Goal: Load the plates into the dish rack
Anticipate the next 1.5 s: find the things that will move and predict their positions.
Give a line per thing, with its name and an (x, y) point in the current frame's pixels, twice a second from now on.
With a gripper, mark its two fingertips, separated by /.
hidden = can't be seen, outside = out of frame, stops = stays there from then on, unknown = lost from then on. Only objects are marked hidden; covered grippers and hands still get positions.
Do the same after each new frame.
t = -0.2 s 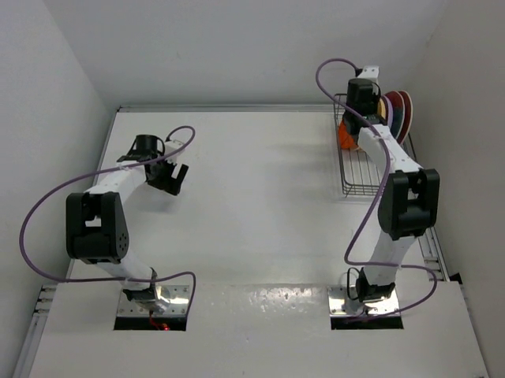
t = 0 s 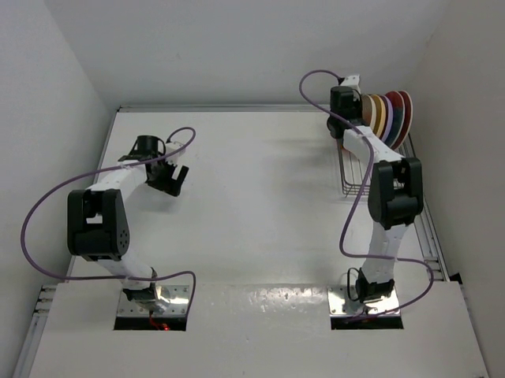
robot's right gripper: (363, 116)/(363, 116) (355, 121)/(357, 121) (348, 125)/(362, 124) (358, 134)/(388, 141)

